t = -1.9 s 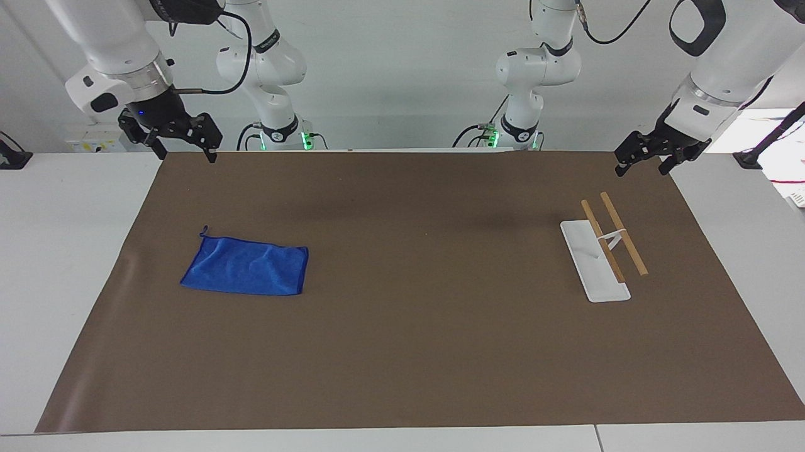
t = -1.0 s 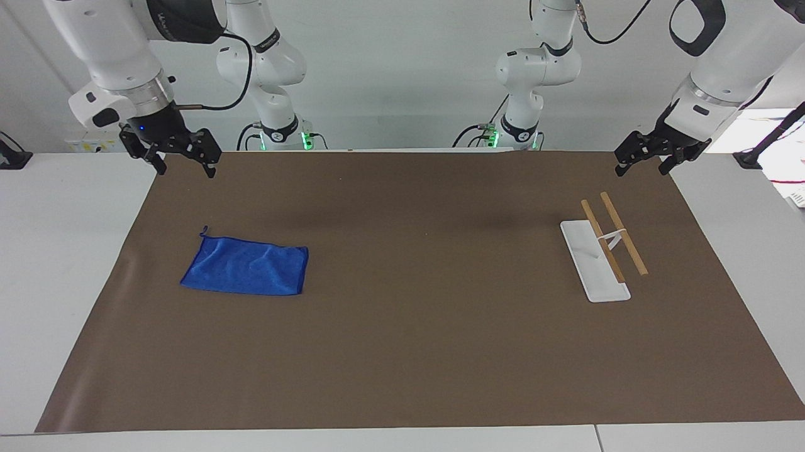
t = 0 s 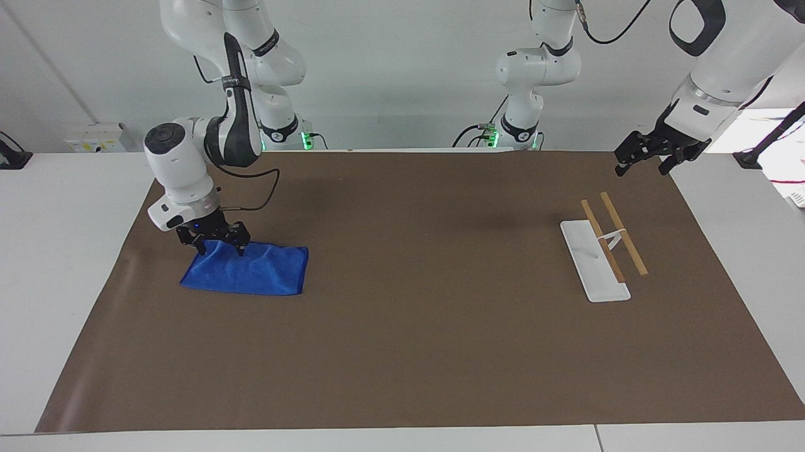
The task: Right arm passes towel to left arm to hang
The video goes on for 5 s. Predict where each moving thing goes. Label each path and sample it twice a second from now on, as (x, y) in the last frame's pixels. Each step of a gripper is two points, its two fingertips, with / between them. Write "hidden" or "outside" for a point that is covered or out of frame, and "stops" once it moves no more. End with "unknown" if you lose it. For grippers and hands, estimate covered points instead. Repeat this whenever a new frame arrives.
blue towel: (248, 267) (248, 268) (248, 268) (255, 271) (267, 269) (317, 258) (400, 242) (455, 225) (476, 213) stops
robot's left gripper: (621, 173)/(661, 171) (621, 173)/(661, 171) (621, 173)/(661, 171) (621, 173)/(661, 171) (621, 173)/(661, 171) (621, 173)/(661, 171) (611, 170)/(651, 169) (561, 192)/(587, 178) (520, 218)/(527, 192) (507, 234)/(501, 205) (497, 240)/(492, 222)
robot's right gripper: (205, 253)/(241, 254) (210, 260)/(245, 260) (215, 262)/(247, 262) (229, 265)/(237, 264) (247, 250)/(250, 250) (314, 243)/(317, 243) (389, 228)/(391, 228) (456, 206)/(457, 207) (469, 199)/(470, 200) (471, 198)/(472, 199) (477, 195)/(477, 196)

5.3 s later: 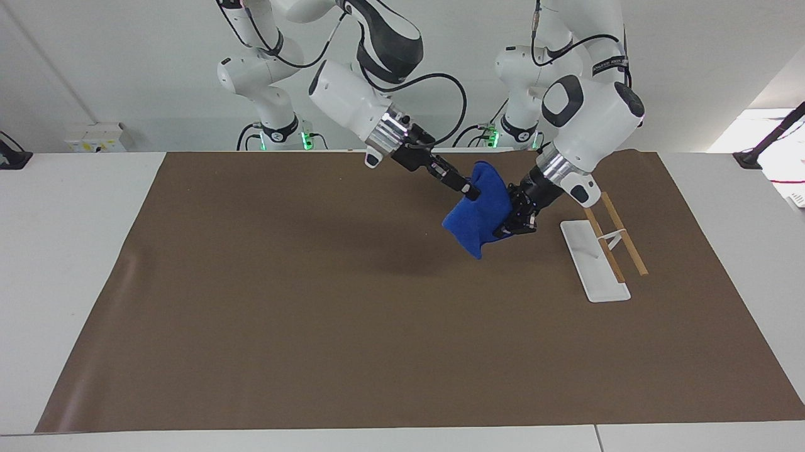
blue towel: (481, 210) (485, 210) (517, 243) (556, 241) (602, 243) (623, 246) (629, 248) (625, 252) (621, 256) stops
robot's left gripper: (497, 236)/(496, 230) (509, 232)/(509, 231) (540, 229)/(539, 228) (573, 231)/(572, 230) (630, 235)/(629, 234) (667, 233)/(666, 232) (673, 232)/(672, 231) (659, 233)/(658, 232) (658, 236)/(650, 229) (681, 237)/(659, 214) (622, 238)/(634, 217)
robot's right gripper: (476, 196)/(477, 197) (472, 198)/(474, 200) (390, 236)/(410, 238) (286, 250)/(323, 251) (215, 205)/(257, 209) (176, 148)/(220, 155) (176, 159)/(221, 163) stops

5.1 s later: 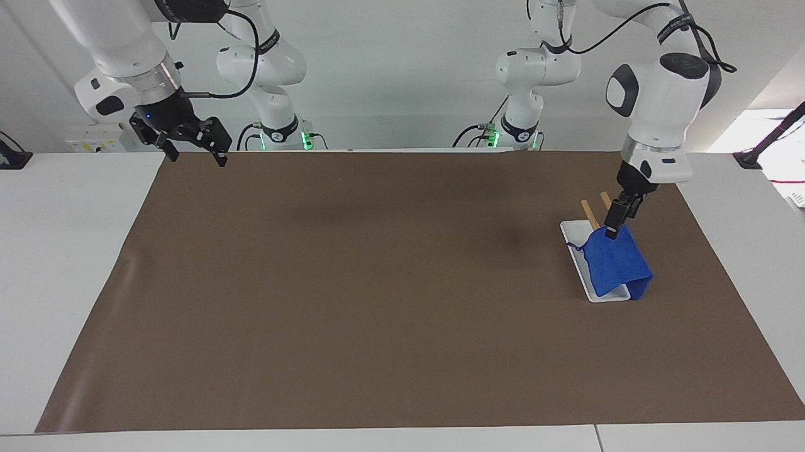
robot's left gripper: (613, 236)/(630, 217) (588, 214)/(622, 203) (600, 188)/(638, 183) (608, 180)/(646, 179) (616, 165)/(656, 164) (617, 159)/(658, 158) (625, 163)/(667, 162) (623, 164)/(666, 163) stops

